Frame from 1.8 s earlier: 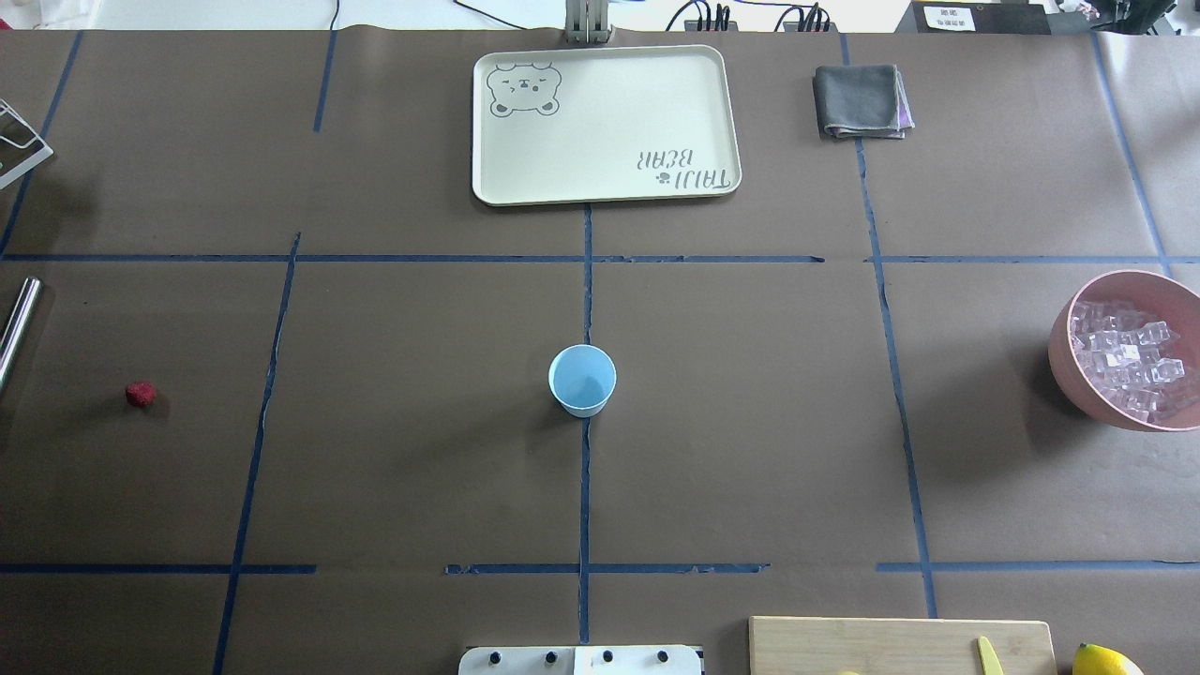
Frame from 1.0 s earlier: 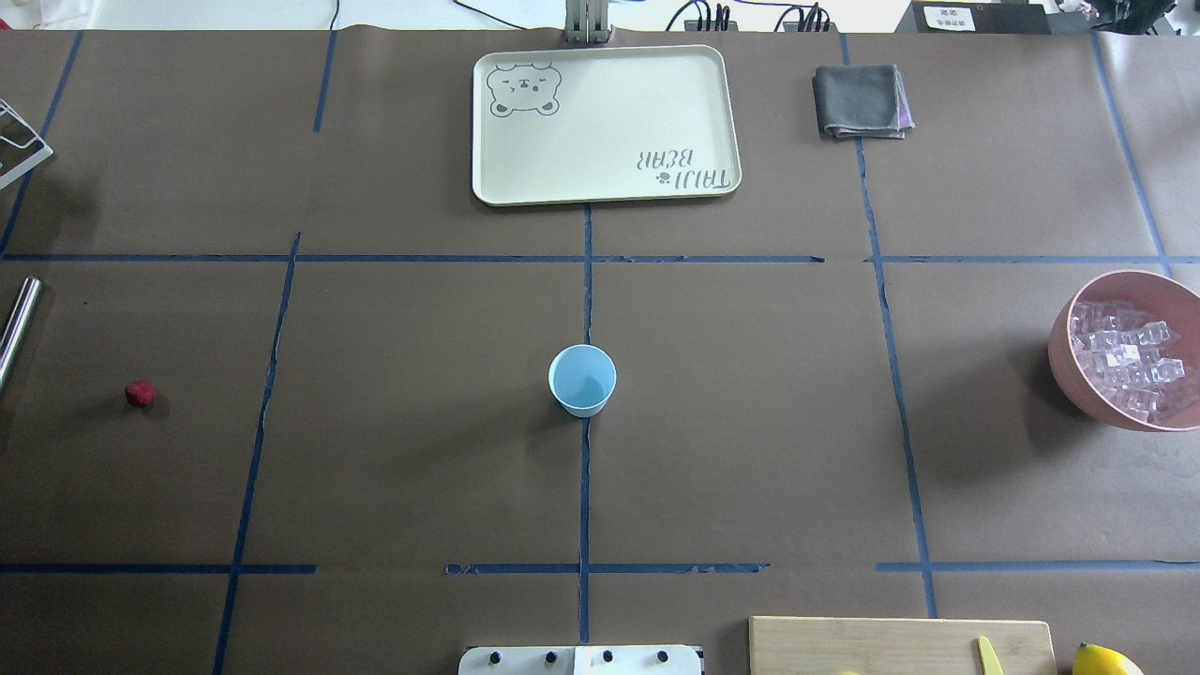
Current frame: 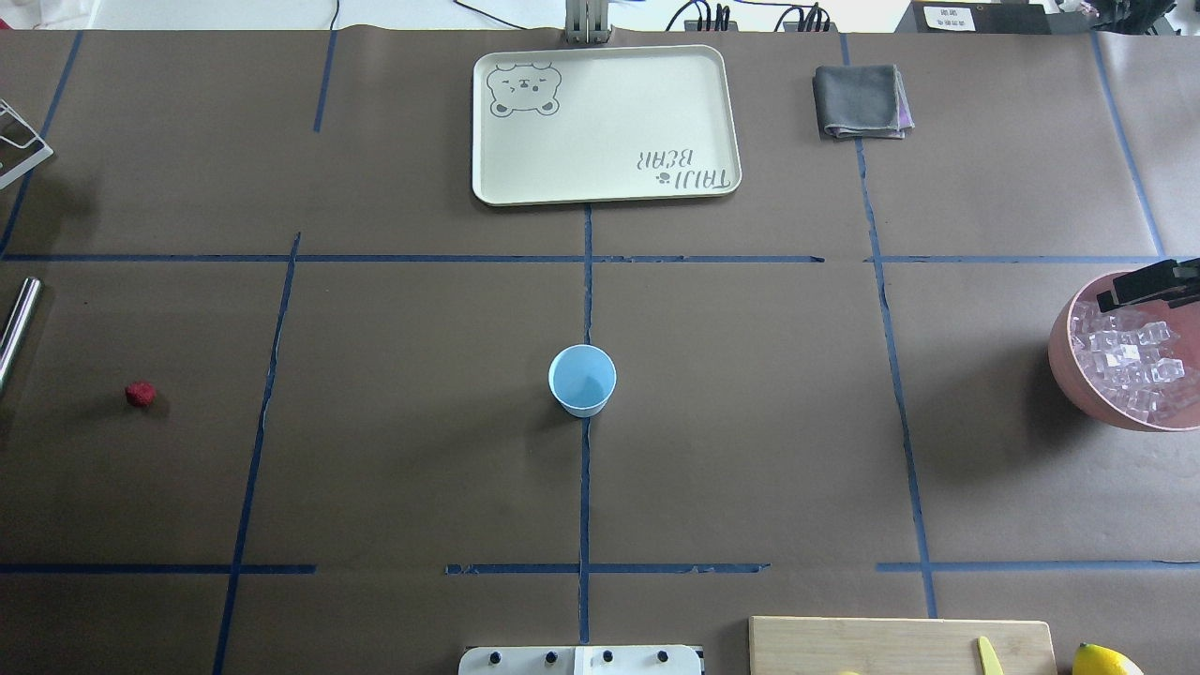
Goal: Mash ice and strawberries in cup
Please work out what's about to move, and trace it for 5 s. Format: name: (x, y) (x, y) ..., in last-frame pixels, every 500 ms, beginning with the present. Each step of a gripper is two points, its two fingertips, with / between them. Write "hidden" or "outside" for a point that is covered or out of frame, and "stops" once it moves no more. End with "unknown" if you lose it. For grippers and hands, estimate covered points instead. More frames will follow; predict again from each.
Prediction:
clear ice cube: (1119, 356) (1119, 356) (1119, 356) (1119, 356) (1119, 356) (1119, 356) (1119, 356) (1118, 355) (1116, 353) (1100, 309) (1011, 249)
robot's right gripper: (1103, 303)/(1166, 299) (1089, 327)/(1143, 323) (1096, 355)/(1148, 350) (1095, 365)/(1144, 360) (1097, 367)/(1137, 362) (1096, 365)/(1137, 361) (1097, 361)/(1137, 356) (1103, 362)/(1134, 358) (1109, 357)/(1126, 355) (1100, 313)/(1118, 311) (966, 233)/(985, 231)

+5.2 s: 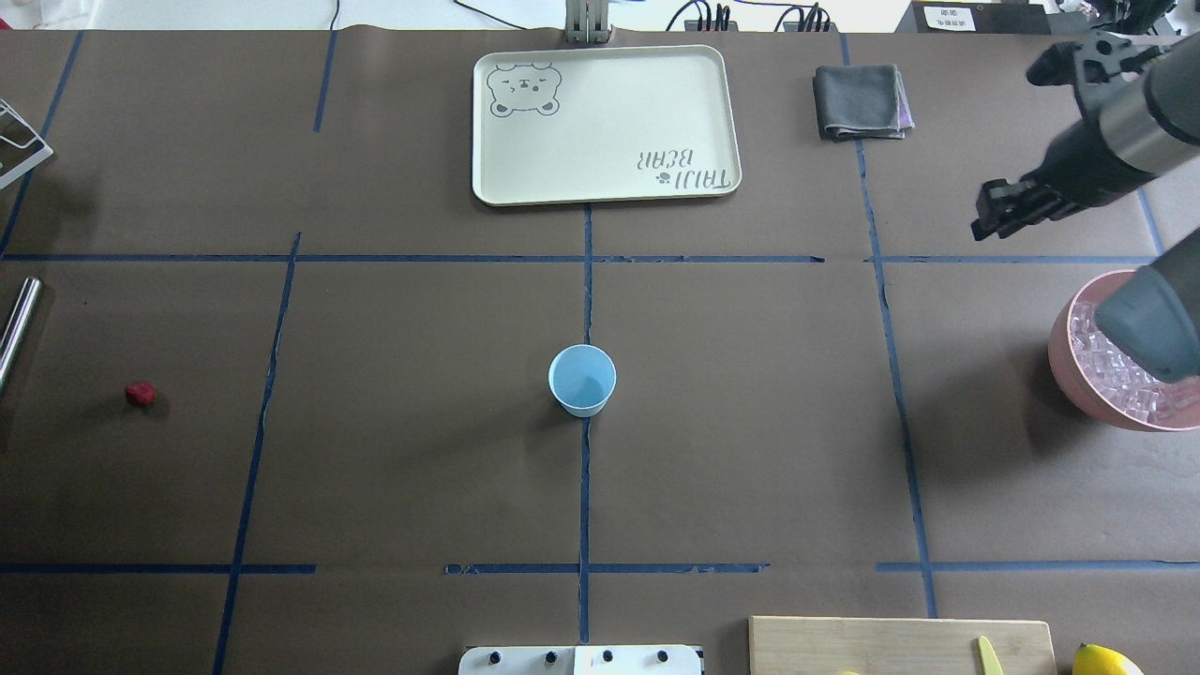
clear ice cube: (981, 231) (861, 238) hidden hidden hidden hidden (583, 392) stops
robot's right gripper: (911, 229)/(931, 228) (764, 278)/(784, 279) (624, 327)/(645, 329) (564, 362)/(584, 364) (571, 366)/(592, 369) (550, 357)/(620, 365) (610, 344)/(687, 344) (803, 277)/(878, 272) (1022, 285)/(1097, 270) (1111, 338)/(1184, 323) (1137, 359)/outside

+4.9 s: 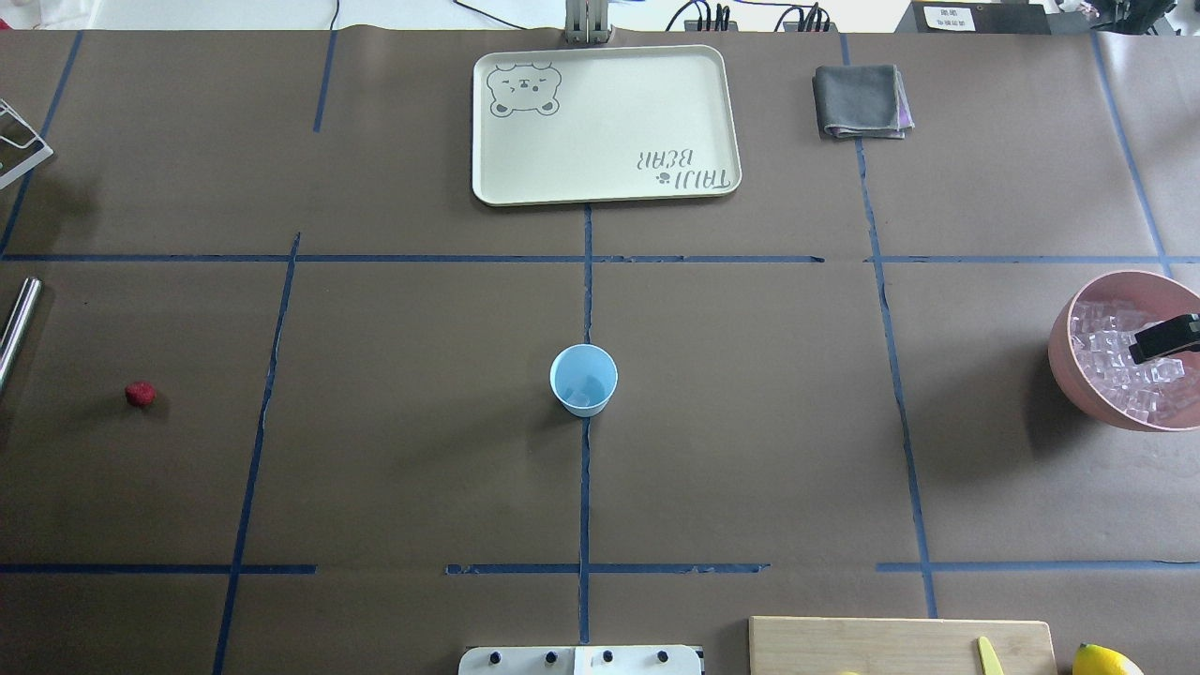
clear ice cube: (1166, 371) (1166, 371) (1166, 371) (1166, 371) (1166, 370) (1164, 366) (1162, 363) (1150, 342) (1027, 284) (853, 275) hidden
robot's right gripper: (1133, 355)/outside (1131, 374)/outside (1133, 381)/outside (1135, 382)/outside (1136, 382)/outside (1144, 381)/(1190, 373) (1153, 378)/(1171, 375) (1149, 348)/(1168, 344) (1033, 285)/(1052, 283) (838, 273)/(857, 272) (678, 304)/(697, 306)

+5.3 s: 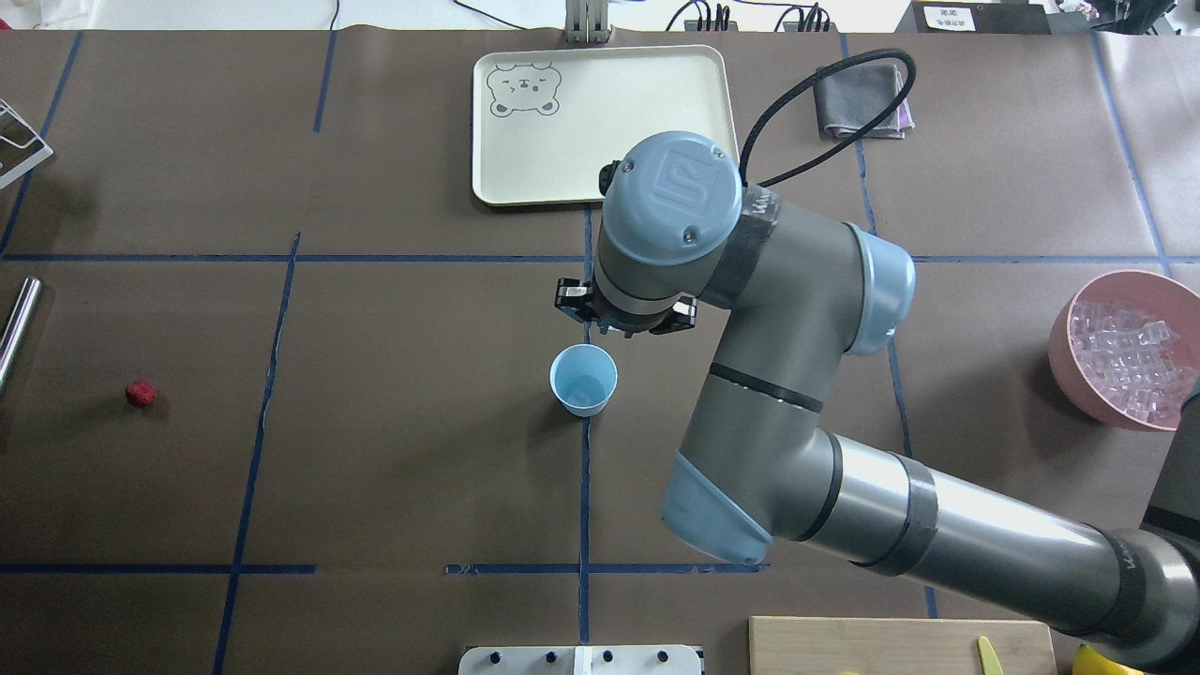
robot's right gripper: (609, 326)/(628, 328) (583, 357)/(601, 359) (575, 366)/(595, 369) (548, 360)/(620, 369) (562, 343)/(640, 352) (724, 297)/(800, 294) (963, 285)/(1038, 269) (1096, 335)/(1167, 319) (1122, 351)/(1190, 332) (1118, 344)/(1181, 322) (1127, 345)/(1170, 330)

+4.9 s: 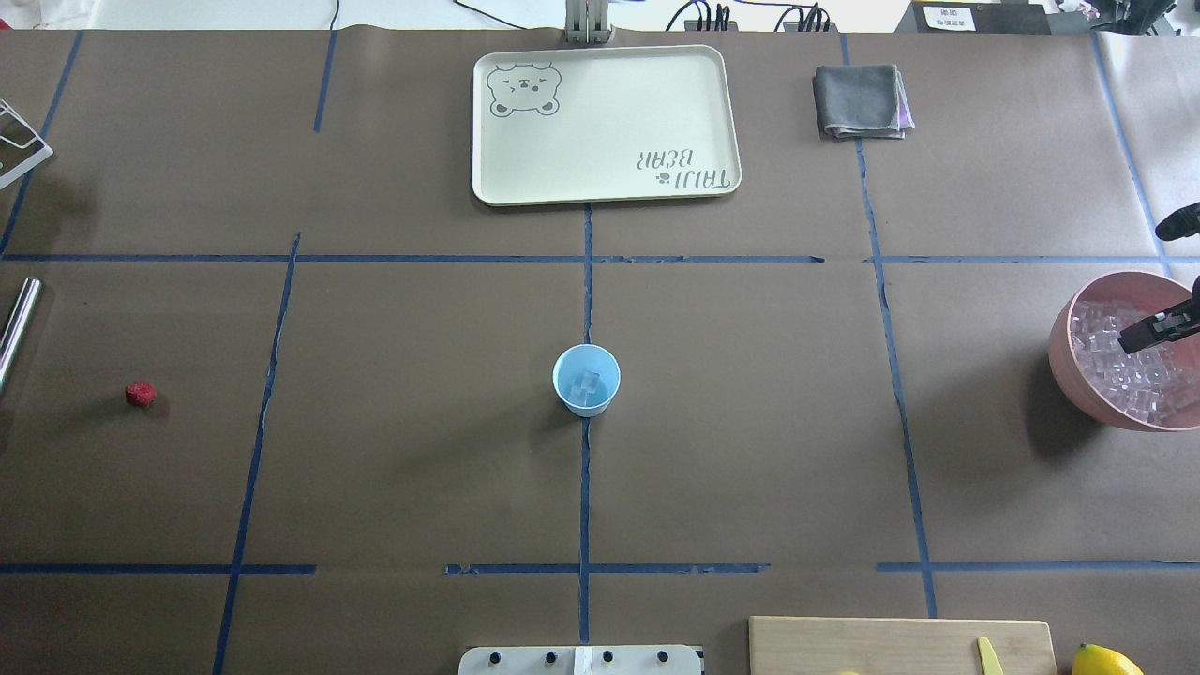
clear ice cube: (1153, 334) (1145, 335) (1145, 317) (1019, 273) (941, 246) hidden hidden hidden hidden hidden hidden
robot's right gripper: (1123, 345)/(1175, 327) (1140, 341)/(1156, 336) (1147, 320)/(1164, 314) (1051, 256)/(1070, 252) (849, 251)/(868, 251) (675, 287)/(693, 290) (558, 323)/(577, 326) (570, 350)/(588, 353) (582, 362)/(600, 364) (553, 365)/(616, 373) (550, 355)/(627, 364)

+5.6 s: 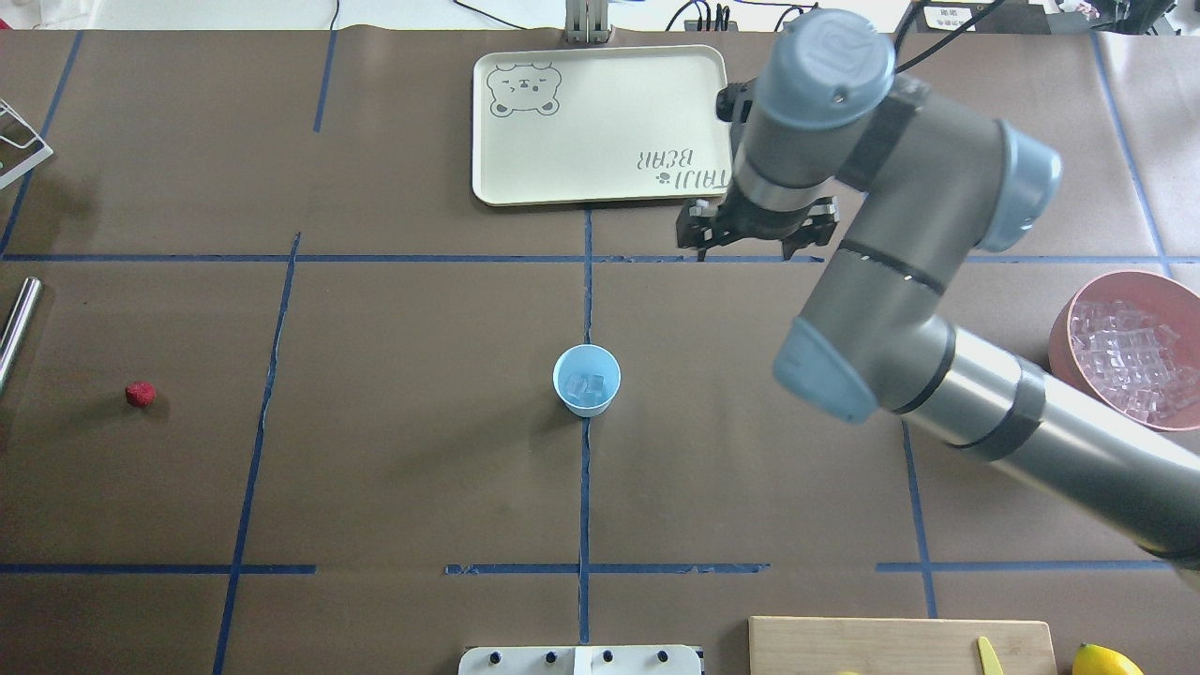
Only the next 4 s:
robot's left gripper: outside outside outside outside outside outside/(66, 293) (75, 337)/(142, 347) (104, 361)/(168, 371) (108, 377)/(172, 387)
robot's right gripper: (704, 255)/(781, 254) (962, 204)/(1036, 185) outside outside outside stops

